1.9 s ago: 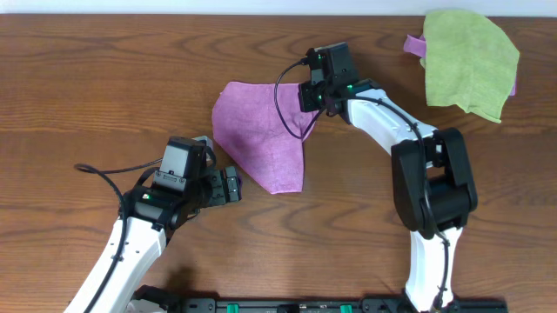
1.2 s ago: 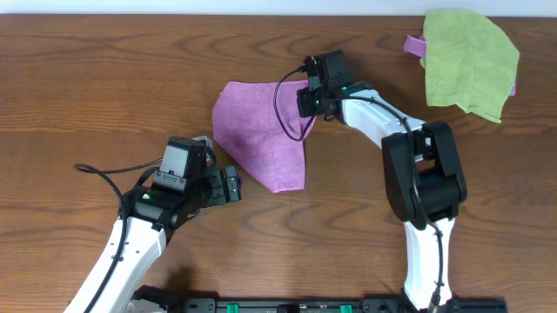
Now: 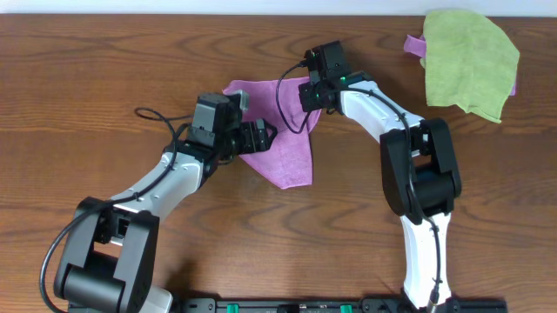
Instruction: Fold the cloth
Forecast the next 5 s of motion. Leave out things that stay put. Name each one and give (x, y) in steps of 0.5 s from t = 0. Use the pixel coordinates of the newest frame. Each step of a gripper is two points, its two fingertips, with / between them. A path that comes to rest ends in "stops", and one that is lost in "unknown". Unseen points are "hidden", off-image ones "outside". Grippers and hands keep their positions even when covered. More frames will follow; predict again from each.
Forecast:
robot's left gripper: (252, 132)/(276, 130) (261, 143)/(263, 142) (255, 156)/(256, 156) (247, 164)/(248, 164) (245, 161)/(246, 161) (247, 131)/(248, 131) (243, 122)/(244, 122) (218, 162)/(219, 163) (209, 207)/(210, 207) stops
robot's right gripper: (310, 96)/(310, 96) (310, 96)/(310, 96) (310, 97)/(310, 97) (322, 93)/(322, 93) (336, 73)/(336, 73) (330, 72)/(330, 72) (340, 83)/(340, 83) (358, 128)/(358, 128) (335, 194)/(335, 194) (297, 205)/(297, 205) (300, 200)/(300, 200)

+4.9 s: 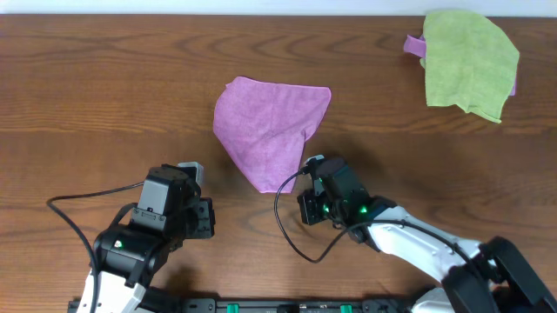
purple cloth: (269, 125) (269, 125) (269, 125) (269, 125) (270, 125) (272, 128) (273, 129) (275, 131) (276, 133) stops
robot's left gripper: (210, 208)/(211, 208) (210, 208)/(211, 208) (210, 208)/(211, 208) (210, 208)/(211, 208) (210, 208)/(211, 208) (210, 208)/(211, 208) (210, 208)/(211, 208) (210, 208)/(211, 208) (210, 207)/(211, 207) (219, 189)/(220, 189) (244, 162)/(244, 162)
robot's right gripper: (299, 200)/(299, 200) (302, 186)/(302, 186) (298, 181)/(298, 181) (281, 175)/(299, 171) (272, 159)/(290, 157) (261, 149)/(277, 147) (275, 166)/(275, 166) (289, 181)/(289, 181) (300, 183)/(300, 183) (309, 184)/(309, 184) (311, 184)/(311, 184)

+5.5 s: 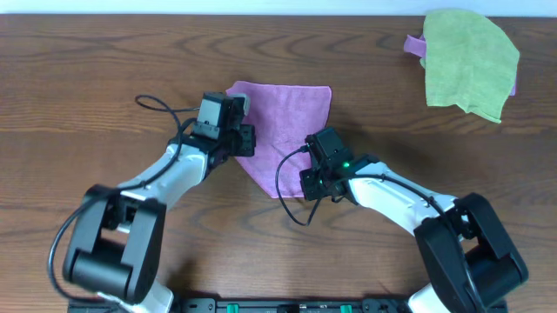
purple cloth: (279, 135) (281, 138) (284, 142) (284, 142) (288, 143) (289, 141) (289, 140) (290, 139) (293, 134) (298, 129) (300, 128)
robot's left gripper: (252, 136)/(253, 136) (239, 131)/(240, 131) (235, 131)/(235, 131) (234, 136)/(235, 136) (237, 132)/(238, 132) (238, 132)/(238, 132) (238, 112)/(239, 112) (245, 114)/(245, 114) (253, 110)/(254, 110) (261, 94)/(261, 94) (268, 99)/(269, 99)
robot's right gripper: (310, 185)/(310, 185) (310, 189)/(310, 189) (320, 193)/(320, 193) (320, 194)/(320, 194) (328, 198)/(328, 198) (326, 190)/(326, 190) (327, 183)/(327, 183) (323, 182)/(323, 182) (320, 184)/(320, 184) (323, 182)/(323, 182) (336, 174)/(336, 174)

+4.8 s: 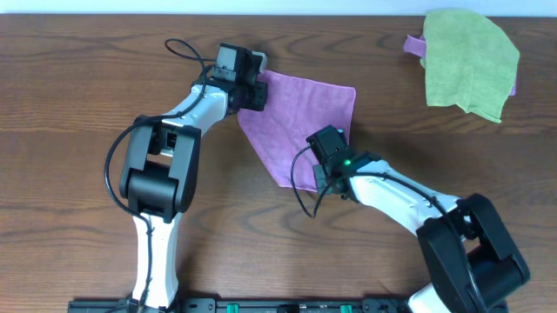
purple cloth: (299, 127) (300, 129) (300, 129) (300, 129) (300, 129) (300, 128) (299, 127) (297, 123) (292, 118) (285, 109) (286, 106)
robot's left gripper: (264, 96)/(265, 96) (269, 100)/(270, 100) (270, 101)/(270, 101) (270, 101)/(270, 101) (270, 100)/(270, 101) (270, 100)/(270, 101) (270, 100)/(270, 101) (270, 101)/(270, 101) (249, 94)/(278, 100) (215, 81)/(250, 86) (209, 90)/(245, 94)
robot's right gripper: (334, 175)/(334, 175) (324, 168)/(324, 168) (310, 205)/(310, 205) (289, 208)/(289, 208) (285, 204)/(285, 204) (285, 202)/(285, 202) (295, 184)/(295, 184) (285, 170)/(285, 170) (286, 157)/(294, 156) (278, 130)/(290, 129) (292, 116)/(303, 116)

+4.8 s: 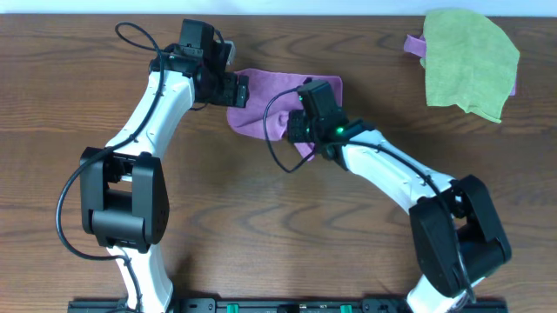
robot's left gripper: (212, 92)/(247, 96) (200, 89)/(239, 94) (220, 122)/(254, 128) (257, 145)/(289, 159) (247, 149)/(279, 163) (243, 138)/(276, 151) (240, 127)/(273, 140) (235, 128)/(268, 140) (239, 131)/(272, 143) (234, 117)/(269, 129) (243, 125)/(278, 137)
robot's right gripper: (292, 120)/(303, 120) (292, 107)/(302, 108) (297, 99)/(306, 100) (297, 99)/(307, 101) (305, 97)/(313, 98) (304, 97)/(312, 98) (304, 99)/(311, 100) (305, 103)/(311, 104) (305, 104)/(311, 104) (319, 109)/(323, 110) (385, 112)/(402, 115)

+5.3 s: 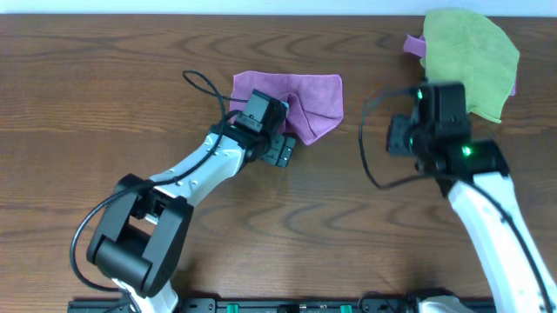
purple cloth: (288, 104) (288, 104) (289, 104) (287, 103) (287, 103) (288, 104) (291, 109) (295, 115) (292, 124) (289, 148) (291, 162)
robot's left gripper: (255, 136)/(288, 150) (249, 133)/(283, 145) (250, 129)/(282, 142) (243, 127)/(265, 135) (249, 131)/(260, 135) (253, 135)/(254, 135) (259, 147)/(260, 147) (285, 170)/(286, 171) (291, 190)/(292, 191) (306, 215)/(307, 216) (303, 224)/(332, 246)
robot's right gripper: (392, 128)/(412, 131) (399, 164)/(422, 167) (401, 169)/(424, 172) (401, 170)/(424, 173) (401, 171)/(424, 174) (400, 172)/(424, 175) (398, 164)/(424, 168) (399, 161)/(427, 165) (405, 156)/(434, 161) (448, 140)/(484, 151) (449, 141)/(486, 151)

